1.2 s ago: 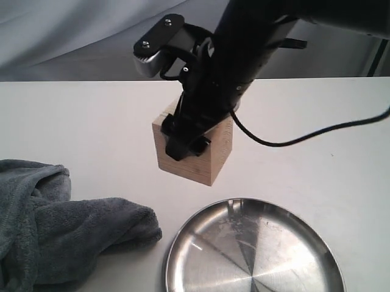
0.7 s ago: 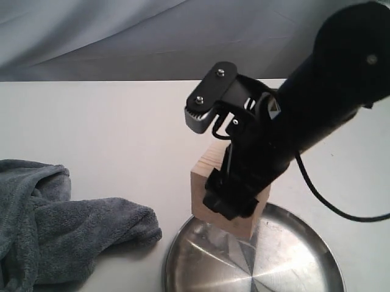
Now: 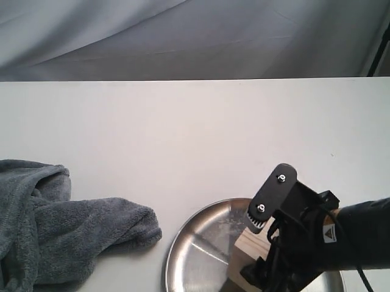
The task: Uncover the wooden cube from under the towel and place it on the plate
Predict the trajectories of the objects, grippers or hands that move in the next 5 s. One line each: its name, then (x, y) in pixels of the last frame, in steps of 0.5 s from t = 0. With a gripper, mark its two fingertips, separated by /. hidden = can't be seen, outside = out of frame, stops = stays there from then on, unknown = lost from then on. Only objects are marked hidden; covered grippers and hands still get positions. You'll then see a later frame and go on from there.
robot's right gripper: (247, 271)/(276, 225) (244, 277)/(273, 236) (242, 282)/(275, 239) (233, 266)/(274, 221) (225, 221)/(262, 185) (237, 158)/(238, 156) (311, 119)/(311, 119) outside outside outside outside

